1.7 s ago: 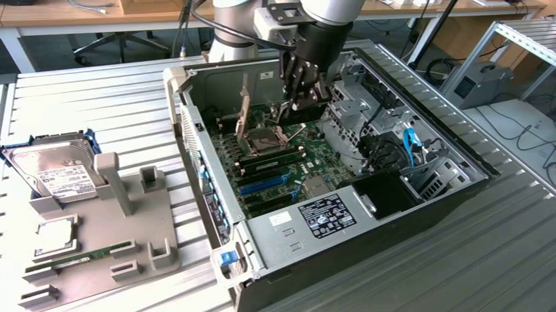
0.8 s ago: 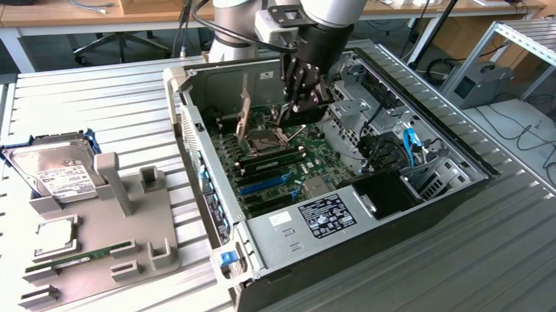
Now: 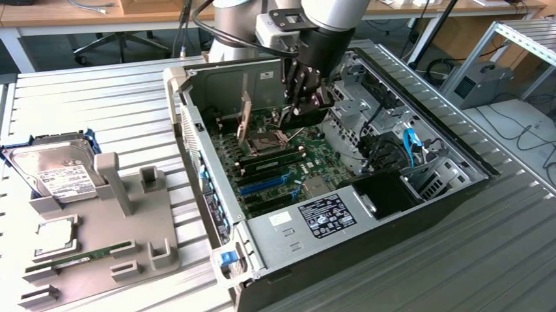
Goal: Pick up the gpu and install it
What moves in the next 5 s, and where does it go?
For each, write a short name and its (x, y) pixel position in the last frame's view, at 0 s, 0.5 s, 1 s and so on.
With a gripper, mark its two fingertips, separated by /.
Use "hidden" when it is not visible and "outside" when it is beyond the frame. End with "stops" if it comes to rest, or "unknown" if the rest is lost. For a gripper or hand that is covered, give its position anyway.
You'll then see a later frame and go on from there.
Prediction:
graphics card with metal bracket: (283, 122) (283, 124) (284, 125) (284, 126) (284, 128) (285, 130) (286, 133) (287, 136) (288, 138) stops
robot gripper: (304, 114)/(301, 108) (304, 116)/(301, 110) (305, 117)/(301, 111) (305, 119)/(302, 112) (306, 120)/(302, 114) (306, 122)/(303, 116) (307, 125)/(304, 119) (308, 128)/(305, 122) (309, 130)/(306, 124) stops

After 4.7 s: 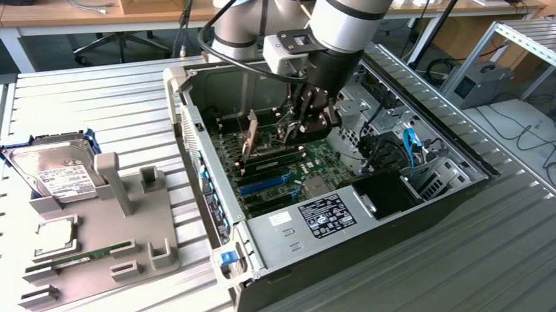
graphics card with metal bracket: (288, 140) (288, 141) (288, 143) (288, 144) (288, 145) (287, 146) (287, 148) stops
robot gripper: (310, 132)/(307, 126) (310, 133)/(307, 127) (310, 135)/(307, 129) (310, 136)/(307, 130) (310, 137)/(306, 131) (309, 139)/(305, 132) (308, 140)/(305, 134) stops

